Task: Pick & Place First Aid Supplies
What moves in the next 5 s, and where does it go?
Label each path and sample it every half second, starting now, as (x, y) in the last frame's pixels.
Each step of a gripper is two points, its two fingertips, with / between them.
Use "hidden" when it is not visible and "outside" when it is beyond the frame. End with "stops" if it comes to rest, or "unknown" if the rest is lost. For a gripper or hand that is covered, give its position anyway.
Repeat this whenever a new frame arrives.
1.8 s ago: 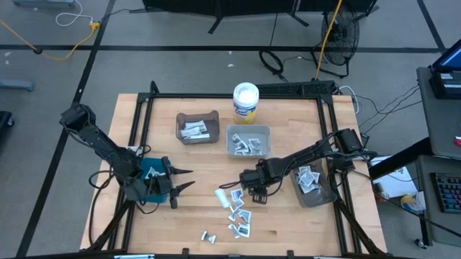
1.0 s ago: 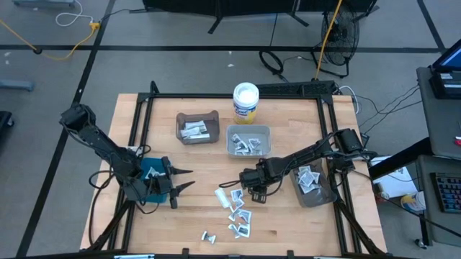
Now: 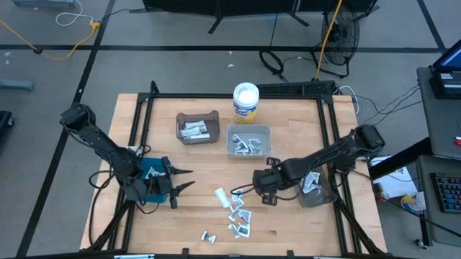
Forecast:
robot's left gripper: (193, 172)/(195, 182) (193, 172)/(195, 182) (193, 172)/(195, 182) (193, 172)/(195, 182) (193, 172)/(195, 182) (193, 172)/(195, 182) (194, 170)/(196, 180) (201, 168)/(202, 178) (204, 175)/(204, 186) stops
robot's right gripper: (263, 186)/(264, 182) (277, 182)/(278, 178) (292, 178)/(294, 174) (305, 172)/(307, 169) (308, 177)/(310, 174) (307, 178)/(310, 173) (310, 178)/(314, 171) (288, 179)/(287, 170) (267, 195)/(264, 185) (245, 211)/(242, 202) (239, 218)/(237, 208)

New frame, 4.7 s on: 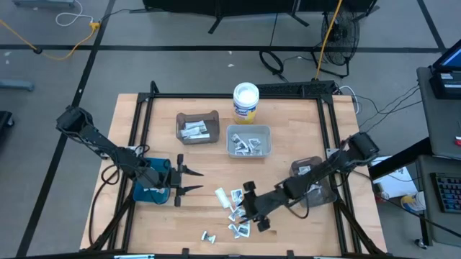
small white packet: (245, 215) (245, 215) hidden hidden (241, 214) (243, 209) (246, 186) (248, 152) (248, 140) (251, 143) (253, 144)
robot's right gripper: (241, 215)/(238, 206) (241, 220)/(240, 210) (243, 222)/(243, 213) (244, 222)/(243, 214) (244, 218)/(244, 214) (247, 213)/(247, 213) (249, 189)/(249, 189) (248, 151)/(248, 151) (249, 142)/(249, 142) (251, 142)/(252, 142) (250, 148)/(251, 142)

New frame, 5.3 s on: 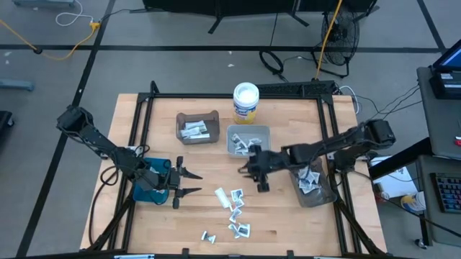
small white packet: (237, 195) (237, 195) (237, 195) (236, 195) (235, 196) (235, 196) (240, 194) (253, 190) (268, 191) (287, 183) (301, 176)
robot's left gripper: (203, 179)/(202, 189) (203, 178)/(202, 188) (203, 177)/(202, 187) (203, 177)/(202, 187) (203, 177)/(202, 187) (203, 178)/(202, 188) (218, 201)/(215, 211) (224, 196)/(221, 205) (223, 192)/(220, 200) stops
robot's right gripper: (244, 174)/(243, 167) (236, 196)/(235, 190) (235, 196)/(234, 187) (238, 196)/(237, 187) (239, 197)/(238, 188) (242, 197)/(241, 190) (245, 193)/(244, 191) (254, 190)/(254, 189) (270, 192)/(270, 192) (292, 184)/(292, 184) (306, 179)/(306, 178)

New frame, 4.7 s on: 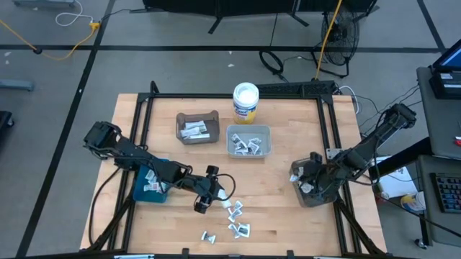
small white packet: (295, 178) (305, 175) stops
robot's left gripper: (224, 189)/(221, 198) (225, 193)/(223, 201) (227, 193)/(224, 201) (224, 192)/(220, 200) (224, 193)/(219, 201) (227, 189)/(219, 201) (221, 192)/(216, 201) (219, 193)/(216, 199) (221, 194)/(220, 197) (222, 186)/(222, 186) (206, 144)/(206, 145)
robot's right gripper: (298, 180)/(298, 180) (309, 176)/(309, 176) (311, 176)/(312, 172) (303, 179)/(304, 171) (296, 197)/(292, 188) stops

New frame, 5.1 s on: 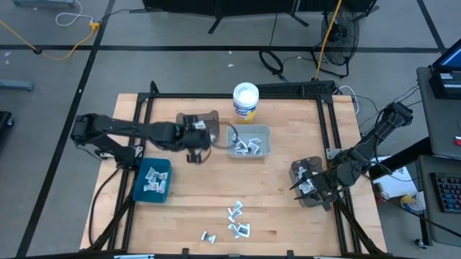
crumpled white packet: (236, 207) (236, 207) (236, 207) (236, 207) (236, 207) (236, 207) (236, 207) (234, 206) (228, 202) (225, 199) (225, 199)
robot's left gripper: (203, 136)/(203, 137) (193, 118)/(193, 120) (192, 119)/(194, 123) (195, 124)/(198, 133) (210, 155)/(211, 165) (205, 171)/(207, 182) (205, 182)/(207, 193) (203, 188)/(204, 200) (201, 190)/(202, 201) (201, 189)/(203, 201) (206, 225)/(202, 237)
robot's right gripper: (295, 199)/(291, 190) (294, 199)/(290, 191) (293, 200)/(289, 192) (289, 202)/(285, 193) (265, 211)/(262, 203) (251, 212)/(247, 204) (244, 216)/(240, 209) (239, 207)/(237, 200) (238, 204)/(237, 202) (234, 202)/(233, 198) (248, 223)/(242, 214)

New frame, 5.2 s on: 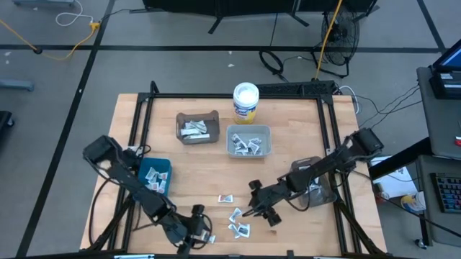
crumpled white packet: (209, 237) (209, 237) (210, 233) (224, 217) (239, 202) (247, 192) (247, 191) (247, 190) (247, 190) hidden hidden
robot's left gripper: (211, 232)/(207, 243) (210, 233)/(206, 244) (211, 226)/(209, 232) (221, 216)/(220, 218) (243, 193)/(243, 195) (248, 192)/(246, 196) (244, 171)/(241, 185) (236, 173)/(234, 185) (218, 164)/(218, 175) (212, 166)/(213, 178) (214, 166)/(215, 178)
robot's right gripper: (253, 218)/(248, 208) (267, 207)/(264, 197) (277, 206)/(274, 196) (276, 202)/(274, 192) (276, 200)/(275, 190) (273, 191)/(273, 182) (267, 185)/(266, 175) (259, 192)/(256, 183) (250, 197)/(247, 188) (245, 198)/(243, 189) (248, 191)/(247, 185)

